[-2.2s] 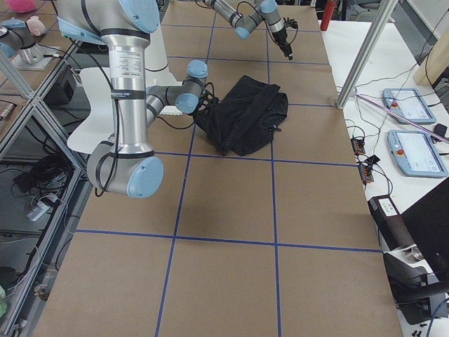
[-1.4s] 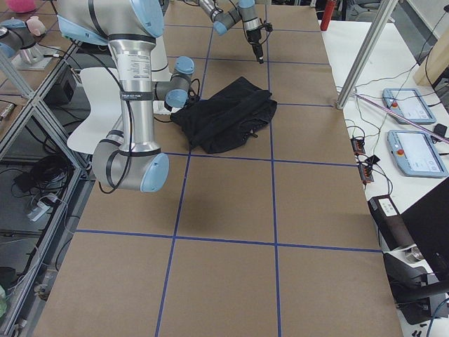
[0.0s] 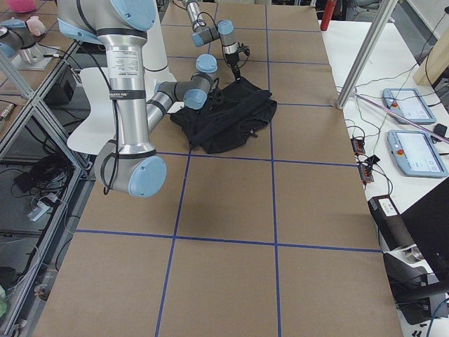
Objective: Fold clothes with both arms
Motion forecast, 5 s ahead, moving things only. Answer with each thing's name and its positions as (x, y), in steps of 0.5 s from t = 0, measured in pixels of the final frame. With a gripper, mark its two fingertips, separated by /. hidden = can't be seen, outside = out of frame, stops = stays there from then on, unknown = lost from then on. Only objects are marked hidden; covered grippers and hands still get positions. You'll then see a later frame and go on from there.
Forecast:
black T-shirt: (227, 117) (241, 111) (255, 106) (261, 104) stops
robot's left gripper: (238, 82)/(238, 84) (253, 75)/(253, 75) (289, 76)/(289, 76) (308, 77)/(309, 78) (295, 65)/(297, 69) (277, 52)/(278, 55) (271, 49)/(272, 52) stops
robot's right gripper: (213, 104)/(199, 114) (214, 105)/(200, 114) (218, 105)/(203, 114) (223, 104)/(209, 114) (241, 99)/(229, 111) (263, 94)/(254, 106) (249, 88)/(245, 100) (227, 87)/(227, 94) (214, 92)/(217, 98) (210, 97)/(213, 101) (212, 100)/(212, 100)

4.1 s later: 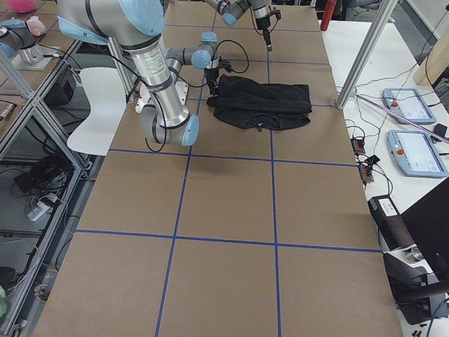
black T-shirt: (261, 105) (261, 104) (261, 104) (259, 105) (251, 108) (248, 110) stops
robot's right gripper: (212, 94)/(216, 99) (210, 98)/(213, 101) (213, 99)/(213, 99) (212, 99)/(212, 99) (196, 118)/(196, 118) (199, 114)/(199, 118) (227, 101)/(230, 110) (258, 97)/(262, 105) (280, 94)/(284, 99) (291, 100)/(294, 102) (290, 103)/(294, 104)

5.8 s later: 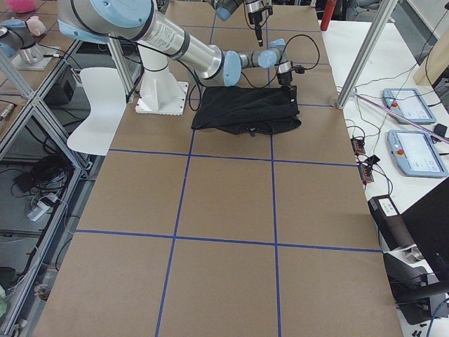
robot's right gripper: (289, 105)/(292, 106) (292, 106)/(292, 106) (298, 101)/(298, 101) (298, 115)/(298, 115) (301, 122)/(302, 123) (298, 116)/(305, 121) (275, 104)/(283, 110) (238, 105)/(245, 111) (222, 109)/(228, 114) (212, 118)/(218, 121) (208, 121)/(213, 123)

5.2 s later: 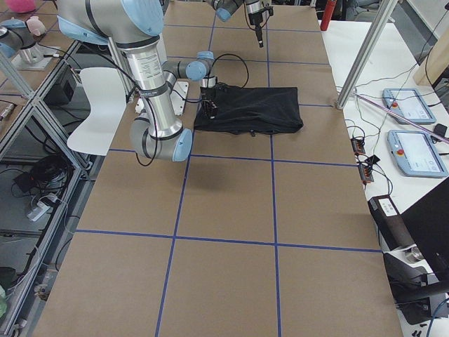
robot's right gripper: (209, 121)/(211, 123) (213, 121)/(213, 121) (201, 130)/(201, 130) (202, 129)/(203, 131) (206, 116)/(204, 124) (212, 115)/(201, 123) (215, 119)/(201, 126) (216, 119)/(202, 124) (214, 119)/(198, 124) (211, 121)/(196, 126) (211, 124)/(195, 129)

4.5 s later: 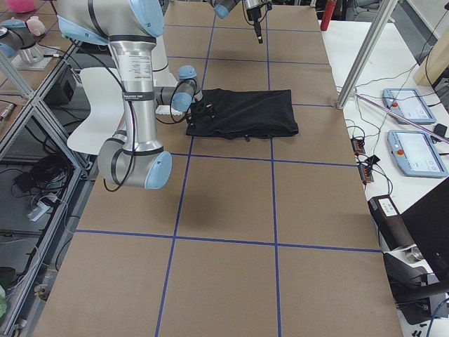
robot's left gripper: (260, 42)/(260, 45) (260, 42)/(260, 44) (260, 42)/(260, 44) (260, 41)/(260, 43) (260, 42)/(260, 44) (255, 49)/(257, 50) (233, 68)/(237, 68) (209, 82)/(214, 83) (204, 86)/(209, 88) (203, 90)/(208, 92) (202, 91)/(206, 93)
robot's right gripper: (211, 121)/(196, 127) (211, 124)/(195, 130) (210, 126)/(197, 130) (207, 127)/(201, 129) (206, 124)/(205, 124) stops

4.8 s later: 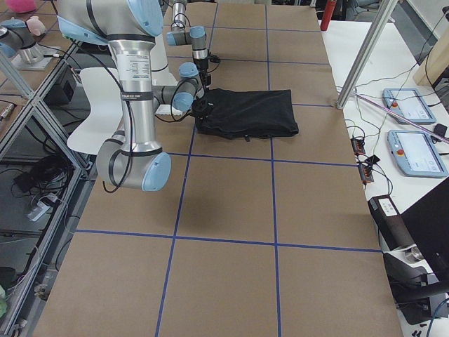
black T-shirt: (246, 114) (245, 113) (244, 113) (245, 111) (247, 110) (254, 110) (262, 110) (268, 110) stops
robot's left gripper: (203, 91)/(207, 93) (203, 92)/(205, 93) (204, 87)/(204, 87) (201, 76)/(201, 76) (212, 67)/(212, 67) (246, 68)/(246, 68) (273, 75)/(274, 75) (290, 68)/(297, 69) (286, 62)/(293, 63) (277, 43)/(276, 48) (272, 19)/(266, 26)
robot's right gripper: (205, 121)/(205, 121) (205, 121)/(205, 121) (206, 120)/(205, 120) (205, 115)/(204, 115) (213, 109)/(212, 109) (248, 107)/(248, 107) (280, 114)/(279, 114) (307, 104)/(295, 109) (308, 106)/(294, 113) (303, 136)/(294, 149) (293, 184)/(292, 203)

